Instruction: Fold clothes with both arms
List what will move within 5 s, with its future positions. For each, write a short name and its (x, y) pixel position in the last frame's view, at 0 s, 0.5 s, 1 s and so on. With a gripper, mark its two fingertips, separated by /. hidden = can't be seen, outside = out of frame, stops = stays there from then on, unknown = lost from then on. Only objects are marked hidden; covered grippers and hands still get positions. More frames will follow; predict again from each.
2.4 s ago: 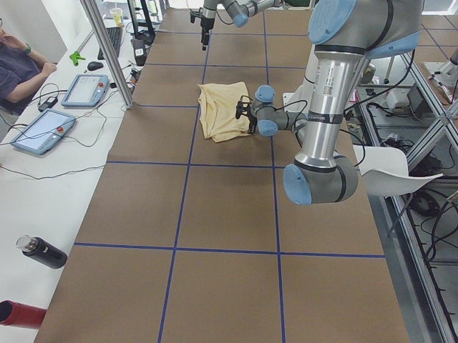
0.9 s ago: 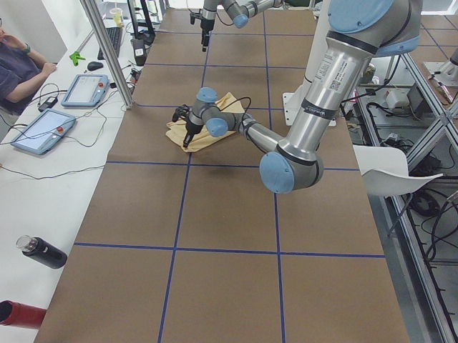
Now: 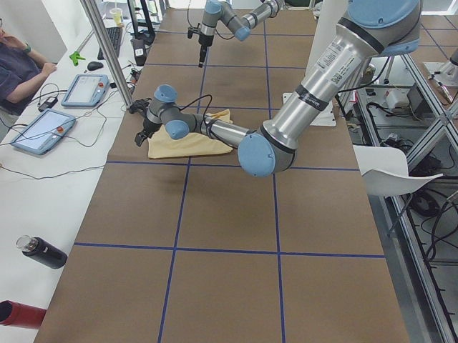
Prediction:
yellow garment: (192, 136) (192, 136) (192, 136) (192, 136) (192, 136) (192, 136) (193, 135) (199, 129) (211, 117) (216, 111) (216, 111)
robot's right gripper: (199, 72)/(200, 65) (195, 100)/(200, 92) (201, 111)/(206, 103) (205, 115)/(208, 109) (206, 116)/(209, 111) (207, 116)/(208, 113) (207, 113)/(208, 113) (219, 97)/(219, 97) (230, 89)/(230, 89) (228, 88)/(229, 83) (228, 100)/(229, 89)

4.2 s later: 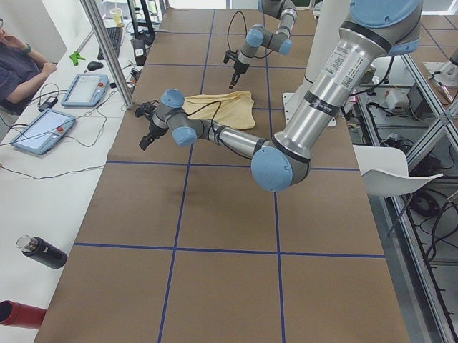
robot's left gripper: (143, 149)/(156, 139) (143, 148)/(156, 138) (143, 148)/(156, 138) (143, 148)/(156, 138) (143, 148)/(156, 138) (143, 148)/(156, 138) (143, 148)/(156, 138) (143, 148)/(156, 138) (145, 147)/(158, 136) (170, 138)/(180, 125) (218, 129)/(222, 114)
robot's right gripper: (230, 88)/(230, 87) (227, 94)/(228, 86) (230, 100)/(229, 90) (232, 100)/(229, 91) (231, 98)/(230, 94) (232, 97)/(231, 96) (232, 92)/(232, 92) (234, 86)/(234, 86) (232, 86)/(231, 81) (221, 77)/(220, 69) (227, 66)/(226, 59)

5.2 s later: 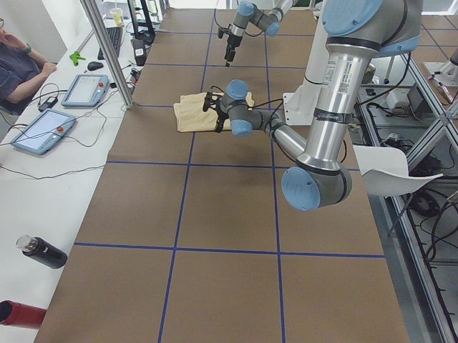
robot's left gripper: (229, 129)/(231, 114) (244, 130)/(244, 116) (250, 128)/(249, 121) (250, 129)/(249, 122) (249, 125)/(249, 123) stops
robot's right gripper: (229, 63)/(228, 57) (231, 60)/(230, 55) (231, 60)/(229, 55) (231, 60)/(229, 55) (231, 60)/(229, 55) (228, 63)/(227, 58) (228, 79)/(232, 73) (236, 92)/(242, 88) (239, 97)/(245, 93) (238, 102)/(243, 97) (239, 102)/(242, 99)

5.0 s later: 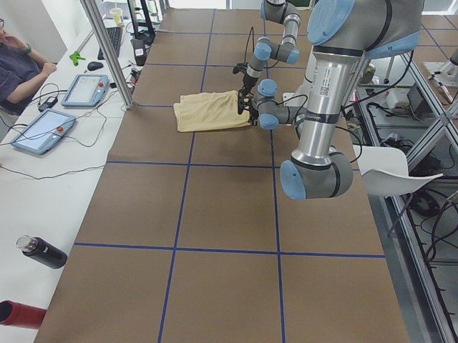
yellow garment: (213, 111) (213, 111) (219, 108) (228, 103) (227, 104) (223, 106) (219, 109) stops
robot's left gripper: (249, 122)/(249, 121) (249, 121)/(249, 121) (256, 105)/(256, 105) (262, 94)/(262, 94) (247, 94)/(247, 94) (223, 100)/(223, 100) (212, 109)/(212, 109) (206, 117)/(206, 117) (193, 123)/(198, 114) (188, 126)/(197, 114) (188, 127)/(196, 115)
robot's right gripper: (239, 102)/(242, 99) (240, 100)/(241, 100) (246, 86)/(247, 86) (254, 76)/(254, 76) (239, 77)/(239, 76) (223, 81)/(223, 81) (212, 88)/(212, 88) (206, 88)/(206, 88) (202, 87)/(208, 81) (218, 102)/(223, 94) (213, 101)/(216, 96)

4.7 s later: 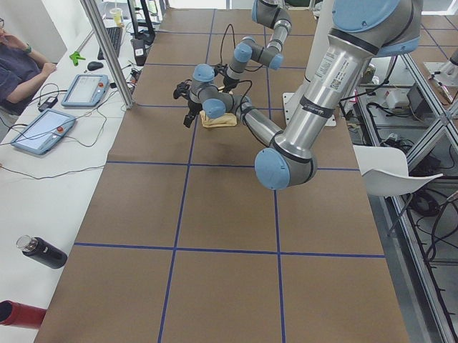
robot's left gripper: (188, 127)/(196, 115) (188, 127)/(197, 115) (188, 128)/(197, 116) (191, 128)/(200, 116) (195, 136)/(206, 123) (176, 163)/(192, 152) (179, 206)/(196, 191) (199, 236)/(211, 214) (208, 240)/(217, 217) (211, 239)/(219, 215) (211, 237)/(220, 213)
robot's right gripper: (219, 104)/(223, 97) (205, 100)/(208, 94) (187, 94)/(189, 88) (184, 88)/(188, 79) (202, 57)/(203, 49) (218, 22)/(217, 15) (238, 8)/(236, 2) (242, 5)/outside (239, 7)/(238, 1) stops

